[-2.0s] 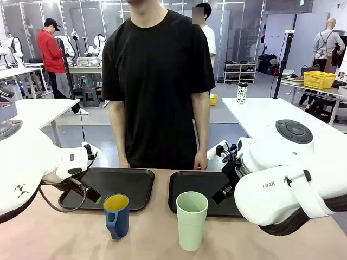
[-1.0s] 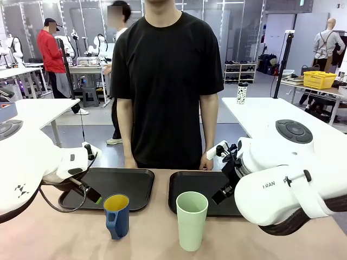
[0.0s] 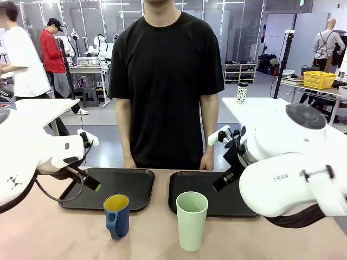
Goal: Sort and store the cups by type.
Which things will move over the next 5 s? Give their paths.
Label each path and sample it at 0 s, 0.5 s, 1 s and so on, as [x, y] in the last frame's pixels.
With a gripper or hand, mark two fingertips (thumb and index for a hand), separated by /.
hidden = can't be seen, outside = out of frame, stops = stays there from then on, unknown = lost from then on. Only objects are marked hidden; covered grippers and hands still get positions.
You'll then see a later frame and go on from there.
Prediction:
hand on the left: [135, 170]/[131, 177] [135, 170]/[131, 177] [134, 170]/[130, 177] [134, 170]/[130, 177] [134, 170]/[130, 177] [135, 170]/[131, 177] [131, 170]/[127, 177] [121, 170]/[118, 176] [122, 170]/[118, 176] [127, 170]/[123, 177] [131, 170]/[127, 177]
hand on the right: [201, 169]/[206, 173] [199, 169]/[205, 173] [198, 169]/[204, 173] [197, 169]/[203, 173] [197, 169]/[203, 173] [197, 169]/[203, 173] [184, 110]/[189, 110] [173, 140]/[186, 160] [170, 141]/[183, 162] [174, 143]/[184, 164] [177, 143]/[187, 164]
robot's left gripper: [98, 188]/[80, 177] [96, 163]/[77, 150] [96, 162]/[77, 149] [85, 161]/[66, 151] [72, 169]/[52, 163] [71, 171]/[51, 168] stops
robot's right gripper: [236, 174]/[216, 187] [241, 151]/[220, 167] [241, 149]/[219, 165] [250, 149]/[228, 163] [262, 152]/[242, 160] [265, 164]/[245, 167] [265, 163]/[245, 167] [265, 163]/[246, 167] [265, 163]/[246, 167] [265, 163]/[246, 168] [278, 168]/[270, 184]

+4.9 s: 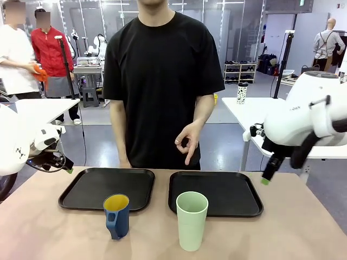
robot's right gripper: [274, 167]/[262, 181] [283, 175]/[288, 196] [283, 179]/[293, 201] [273, 184]/[286, 206] [254, 207]/[269, 231] [238, 219]/[255, 245] [224, 220]/[236, 246] [218, 221]/[225, 246] [218, 221]/[225, 247] [208, 212]/[212, 236] [201, 214]/[206, 239]

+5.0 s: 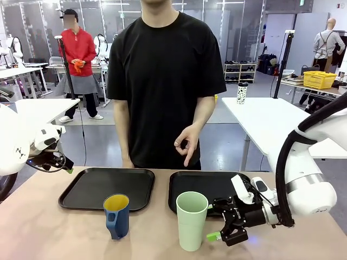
light green cup: [192, 220] [191, 220] [190, 220] [189, 222] [188, 222] [187, 221] [187, 221] [187, 221] [188, 216] [191, 209] [194, 203]
hand on the right: [176, 145]/[185, 166] [176, 145]/[187, 166] [175, 144]/[185, 165] [175, 144]/[185, 165] [176, 144]/[186, 166] [177, 145]/[187, 166] [177, 145]/[187, 166] [178, 144]/[184, 163] [194, 164]/[198, 171] [198, 169]/[202, 173] [198, 169]/[203, 173]
robot's right gripper: [201, 214]/[206, 239] [197, 217]/[202, 241] [191, 211]/[195, 234] [184, 217]/[188, 240] [180, 218]/[184, 240] [178, 219]/[181, 241] [177, 219]/[180, 240] [175, 222]/[177, 237] [177, 218]/[180, 237] [185, 199]/[188, 218] [187, 199]/[190, 218]

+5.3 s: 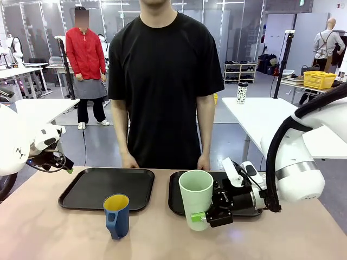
light green cup: [196, 199] [196, 199] [196, 199] [183, 192] [167, 183] [152, 175] [140, 170] [128, 165] [119, 164] [117, 168] [117, 169]
hand on the left: [138, 168]/[132, 175] [134, 156]/[125, 168] [129, 144]/[118, 162] [132, 142]/[120, 161] [137, 142]/[125, 161] [140, 143]/[128, 161] stops
hand on the right: [198, 169]/[203, 173] [196, 166]/[200, 170] [195, 163]/[197, 167] [197, 161]/[199, 167] [200, 160]/[203, 167] [202, 160]/[205, 168] [203, 161]/[206, 169] [203, 162]/[207, 170] [203, 163]/[206, 170] stops
robot's right gripper: [187, 199]/[190, 218] [187, 199]/[190, 218] [187, 199]/[190, 218] [187, 199]/[190, 218] [171, 185]/[172, 203] [142, 172]/[140, 187] [132, 159]/[127, 172] [124, 157]/[118, 169] [116, 161]/[108, 171] [116, 166]/[108, 176] [117, 167]/[108, 178]

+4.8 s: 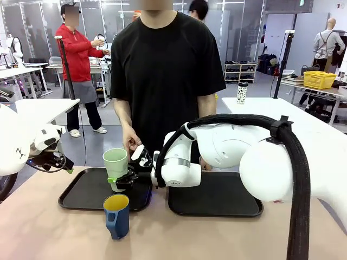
hand on the left: [141, 144]/[128, 161] [141, 144]/[129, 161] [134, 159]/[127, 170] [132, 167]/[127, 174] [132, 168]/[127, 175] [132, 168]/[127, 175] [132, 168]/[127, 175] [132, 168]/[127, 175] [138, 166]/[131, 172] [137, 160]/[128, 172] [136, 153]/[123, 172]
robot's right gripper: [116, 166]/[108, 178] [119, 167]/[110, 180] [121, 166]/[112, 179] [128, 168]/[118, 180] [142, 166]/[133, 178] [171, 160]/[161, 175] [178, 160]/[169, 176] [177, 160]/[168, 176] [177, 160]/[168, 176] [211, 155]/[209, 176] [282, 158]/[289, 181]

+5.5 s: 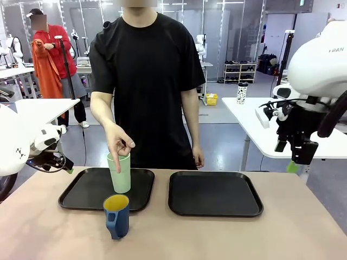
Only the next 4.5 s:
hand on the left: [134, 146]/[119, 173] [136, 145]/[121, 173] [137, 146]/[121, 173] [138, 147]/[122, 174] [139, 148]/[122, 175] [140, 149]/[123, 176] [141, 149]/[125, 176] stops
hand on the right: [196, 164]/[198, 168] [195, 166]/[198, 170] [202, 168]/[206, 173] stops
robot's left gripper: [71, 171]/[51, 168] [71, 171]/[51, 168] [65, 178]/[51, 169] [42, 201]/[46, 182] [36, 210]/[45, 191] [35, 211]/[44, 192] [34, 233]/[50, 213] [62, 227]/[73, 207] [75, 225]/[85, 205] [73, 225]/[87, 204]

